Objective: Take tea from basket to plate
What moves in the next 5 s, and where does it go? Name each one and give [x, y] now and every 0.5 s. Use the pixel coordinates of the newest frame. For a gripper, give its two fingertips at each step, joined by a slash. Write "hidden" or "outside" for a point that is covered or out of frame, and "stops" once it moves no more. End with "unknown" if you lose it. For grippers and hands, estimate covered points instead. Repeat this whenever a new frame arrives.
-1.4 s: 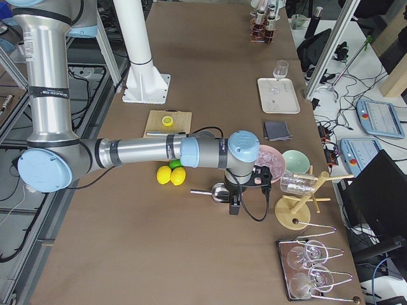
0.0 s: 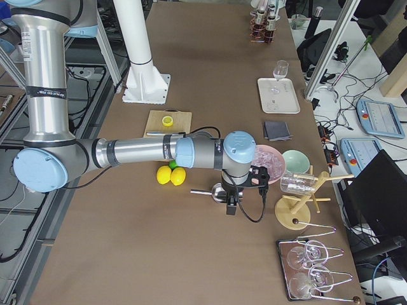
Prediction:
robot's right gripper: [231, 188]/[230, 211] [233, 184]/[232, 206] [235, 170]/[237, 193] [236, 142]/[243, 162] [233, 118]/[247, 134] [237, 97]/[253, 109] [245, 106]/[264, 114] [240, 104]/[260, 106] [235, 93]/[254, 94] [230, 79]/[248, 82] [226, 79]/[244, 81]

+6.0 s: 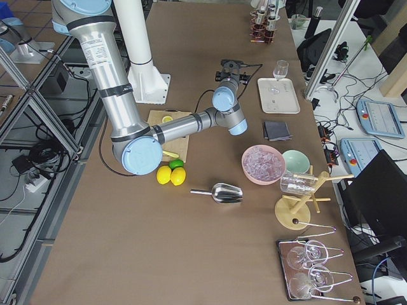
copper wire basket: [263, 27] [257, 22] [251, 19] [238, 34] [226, 48] [220, 59] [215, 69] [218, 73] [218, 75] stops
tea bottle with white cap: [270, 29] [264, 25] [258, 22] [247, 37] [236, 52] [229, 63] [223, 74] hidden hidden hidden [225, 84]
tea bottle with white cap: [258, 24] [252, 18] [244, 15] [232, 28] [220, 42] [214, 53] [210, 64] [212, 67] [213, 68] stops
tea bottle with white cap: [269, 19] [263, 14] [256, 10] [245, 23] [235, 35] [230, 46] [226, 57] [228, 61] [229, 62] stops
robot's left gripper: outside outside outside outside [233, 13]/[236, 12] [222, 28]/[226, 27] [221, 35]/[225, 35] [224, 41]/[228, 40] [224, 41]/[227, 40] [223, 44]/[227, 43] [223, 44]/[226, 43]
robot's right gripper: [226, 72]/[244, 74] [226, 71]/[244, 73] [226, 71]/[244, 73] [226, 71]/[244, 73] [226, 71]/[244, 73] [224, 72]/[242, 73] [223, 73]/[241, 75] [220, 74]/[238, 76] [218, 75]/[236, 77] [215, 76]/[233, 78] [209, 72]/[226, 75]

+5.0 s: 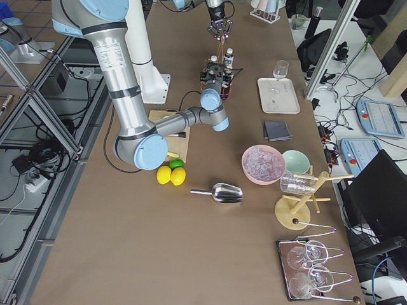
copper wire basket: [217, 77] [217, 77] [217, 77] [218, 77] [218, 76] [218, 76] [218, 76] [220, 76] [220, 75] [221, 71] [223, 64]
tea bottle with white cap: [225, 84] [225, 84] [225, 83] [225, 83] [225, 83] [225, 83] [228, 80] [236, 71] [255, 66] [271, 71] [280, 82]
tea bottle with white cap: [211, 71] [212, 71] [212, 71] [212, 71] [212, 71] [212, 71] [213, 71] [215, 72] [214, 72] [215, 68] [217, 59]
tea bottle with white cap: [227, 64] [227, 64] [228, 64] [227, 63] [227, 63] [227, 63] [228, 64] [229, 64] [229, 65] [230, 61] [233, 53]
robot's left gripper: [223, 44]/[226, 43] [223, 45]/[226, 43] [223, 44]/[226, 43] [223, 44]/[226, 43] [223, 44]/[226, 43] [223, 44]/[226, 43] [223, 44]/[226, 43] [223, 44]/[227, 43] [223, 44]/[226, 43] [223, 43]/[227, 42] [226, 31]/[230, 30]
robot's right gripper: [209, 71]/[225, 74] [215, 68]/[231, 71] [228, 68]/[244, 71] [224, 66]/[239, 69] [223, 65]/[238, 68] [224, 64]/[235, 67] [229, 62]/[234, 63] [236, 51]/[242, 53] [255, 39]/[262, 41] [285, 45]/[292, 47] [291, 58]/[297, 61]

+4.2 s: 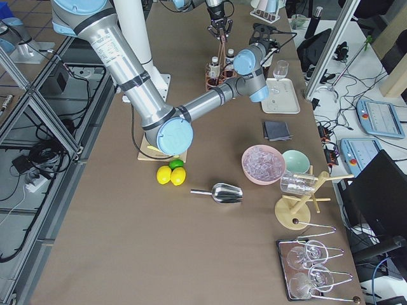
copper wire basket: [220, 75] [222, 68] [224, 60] [237, 41] [250, 31] [262, 21] [264, 23] [263, 28] stops
tea bottle with white cap: [265, 64] [275, 75] [283, 86] [281, 93] [279, 93] stops
tea bottle with white cap: [214, 72] [216, 64] [219, 55] [232, 37] [245, 28] [257, 19] [258, 19] [258, 22] stops
tea bottle with white cap: [229, 65] [231, 57] [235, 49] [247, 33] [256, 24] [266, 15] [267, 16] [266, 19] stops
robot's left gripper: [223, 44]/[226, 43] [224, 39]/[228, 37] [229, 25]/[233, 24] [246, 5]/[249, 5] outside outside outside outside outside outside outside
robot's right gripper: [268, 39]/[274, 41] [291, 50]/[297, 53] [290, 63]/[295, 66] [288, 73]/[293, 76] [285, 76]/[288, 79] [282, 73]/[287, 77] [280, 63]/[293, 71] [278, 62]/[292, 69] [262, 79]/[275, 88] [234, 102]/[244, 116] [229, 148]/[230, 168]

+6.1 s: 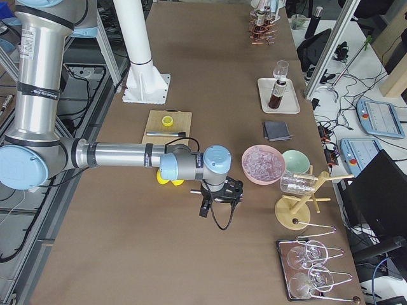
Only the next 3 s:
robot's right gripper: [212, 193]/[205, 213] [204, 204]/[201, 226] stops

